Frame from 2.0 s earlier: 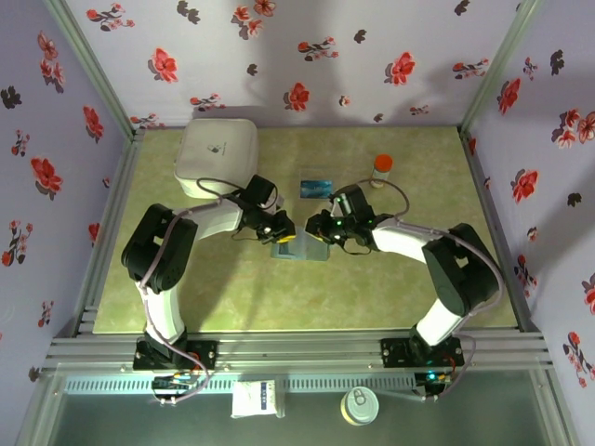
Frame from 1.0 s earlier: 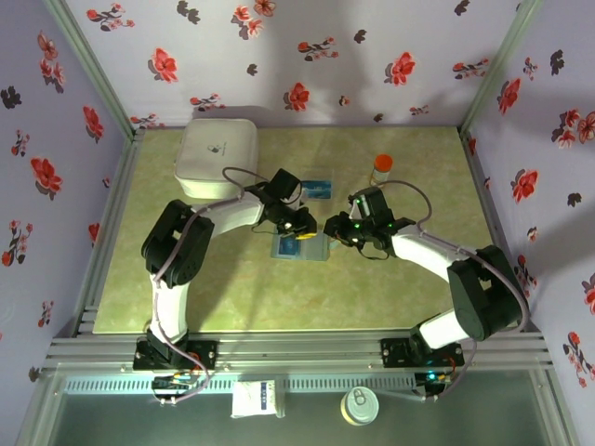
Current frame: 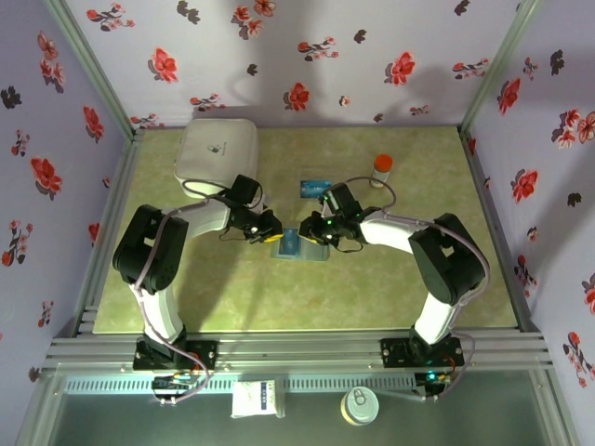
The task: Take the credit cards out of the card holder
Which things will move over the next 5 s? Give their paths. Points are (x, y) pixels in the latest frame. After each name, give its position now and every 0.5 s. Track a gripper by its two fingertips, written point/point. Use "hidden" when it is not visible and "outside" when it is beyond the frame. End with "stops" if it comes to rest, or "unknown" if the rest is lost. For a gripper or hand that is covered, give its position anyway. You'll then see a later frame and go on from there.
blue credit card: (289, 242) (289, 242) (289, 242) (291, 242) (294, 242) (294, 242) (294, 242) (295, 242) (294, 242) (297, 242) (302, 239)

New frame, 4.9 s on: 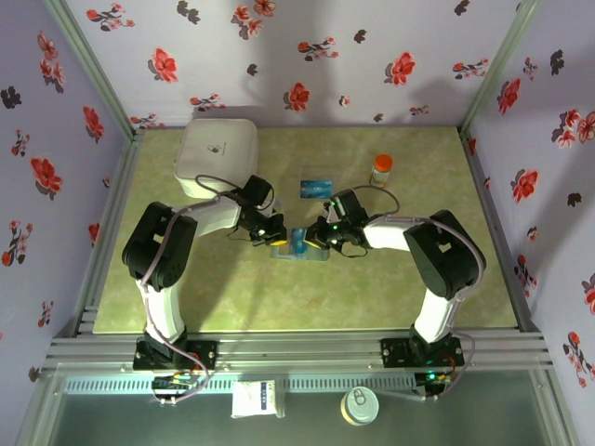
blue credit card: (300, 241) (311, 233) (321, 221) (321, 194) (318, 181) (317, 184) stops
robot's left gripper: (285, 241)/(285, 241) (286, 240)/(286, 240) (275, 231)/(275, 231) (270, 237)/(271, 237) (268, 239)/(269, 238) (268, 239)/(269, 238) (268, 242)/(269, 242) (272, 242)/(272, 242) stops
robot's right gripper: (306, 239)/(307, 240) (316, 237)/(316, 237) (323, 219)/(324, 218) (324, 190)/(325, 190) (319, 176)/(319, 175) (320, 181)/(320, 179) (321, 182)/(323, 177) (318, 182)/(322, 179) (315, 199)/(319, 199) (302, 228)/(305, 229) (294, 233)/(300, 236)

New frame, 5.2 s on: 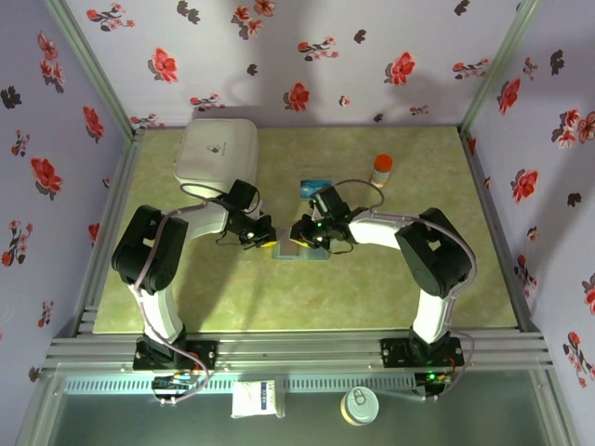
robot's left gripper: (276, 242)/(276, 242) (275, 243)/(275, 243) (275, 243)/(275, 243) (275, 243)/(275, 243) (274, 242)/(275, 242) (275, 234)/(276, 233) (284, 235)/(289, 232) (287, 238)/(291, 236) (290, 238)/(293, 236) (301, 235)/(303, 234) (314, 237)/(320, 235)
robot's right gripper: (292, 238)/(297, 240) (289, 237)/(293, 239) (294, 241)/(299, 243) (298, 241)/(302, 242) (301, 241)/(304, 242) (301, 241)/(304, 242) (302, 241)/(304, 242) (302, 241)/(304, 242) (304, 238)/(308, 241) (320, 227)/(325, 229) (330, 230)/(336, 233)

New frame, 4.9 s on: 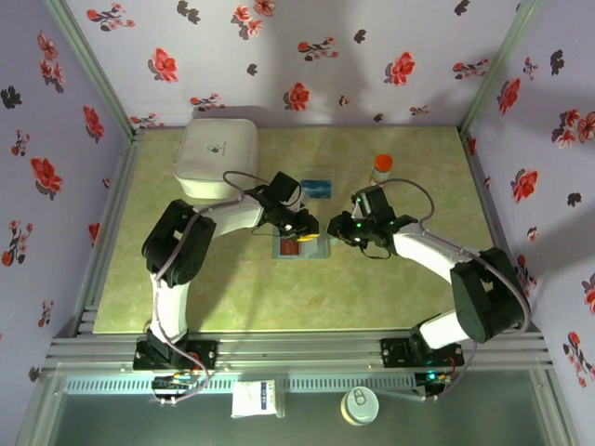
robot's left gripper: (314, 237)/(319, 235) (313, 237)/(320, 234) (284, 239)/(290, 235) (276, 240)/(281, 238) (278, 240)/(281, 239) (278, 240)/(280, 239) (278, 241)/(280, 240) (278, 241)/(280, 240) (277, 236)/(278, 236) (284, 240)/(285, 240) (284, 241)/(284, 241)
robot's right gripper: (329, 230)/(335, 233) (331, 232)/(336, 235) (313, 231)/(319, 234) (303, 231)/(308, 233) (302, 234)/(307, 236) (296, 237)/(301, 239) (296, 239)/(300, 241) (299, 240)/(304, 242) (301, 237)/(306, 239) (300, 238)/(304, 240) (297, 241)/(301, 243)

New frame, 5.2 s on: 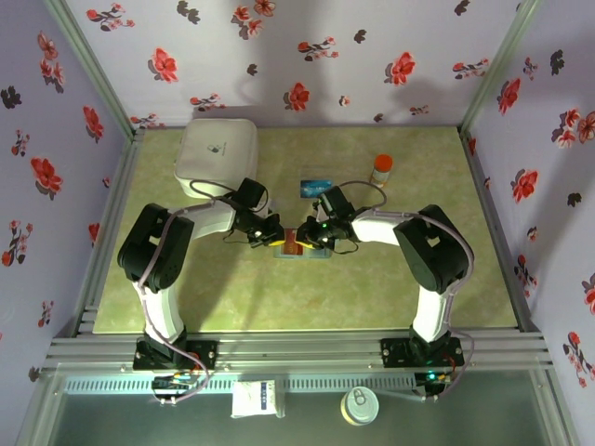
red credit card: (293, 242) (294, 242) (295, 242) (295, 242) (295, 242) (293, 241) (295, 241) (297, 241) (307, 240) stops
robot's right gripper: (297, 241)/(301, 243) (298, 241)/(302, 242) (299, 238)/(303, 239) (303, 237)/(308, 239) (302, 238)/(306, 240) (299, 238)/(304, 240) (299, 239)/(302, 241) (306, 240)/(307, 241) (315, 237)/(316, 237) (310, 236)/(313, 237) (310, 237)/(311, 238)

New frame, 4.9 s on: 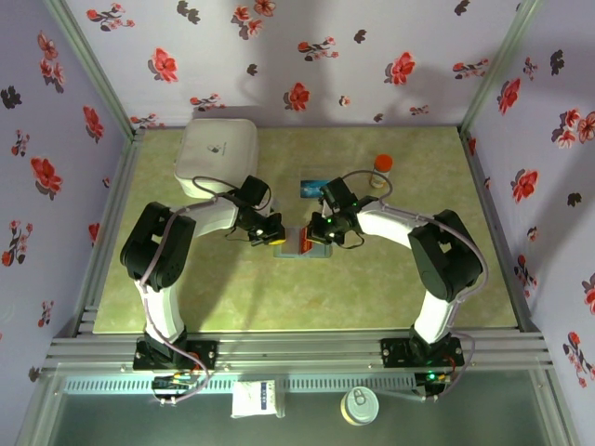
red credit card: (306, 240) (316, 230) (324, 210) (324, 183) (320, 171) (318, 171) stops
robot's left gripper: (284, 240)/(284, 240) (284, 240)/(284, 240) (279, 234)/(282, 232) (266, 237)/(270, 235) (263, 238)/(267, 235) (262, 238)/(267, 235) (262, 238)/(267, 235) (262, 238)/(267, 235) (262, 238)/(267, 235) (264, 236)/(268, 234) (274, 240)/(276, 239)
robot's right gripper: (309, 238)/(311, 238) (319, 230)/(320, 230) (326, 211)/(326, 210) (327, 183)/(327, 183) (323, 166)/(323, 165) (321, 171)/(323, 167) (321, 162)/(322, 158) (319, 165)/(321, 161) (318, 165)/(320, 161) (321, 161)/(325, 156) (315, 188)/(321, 187)

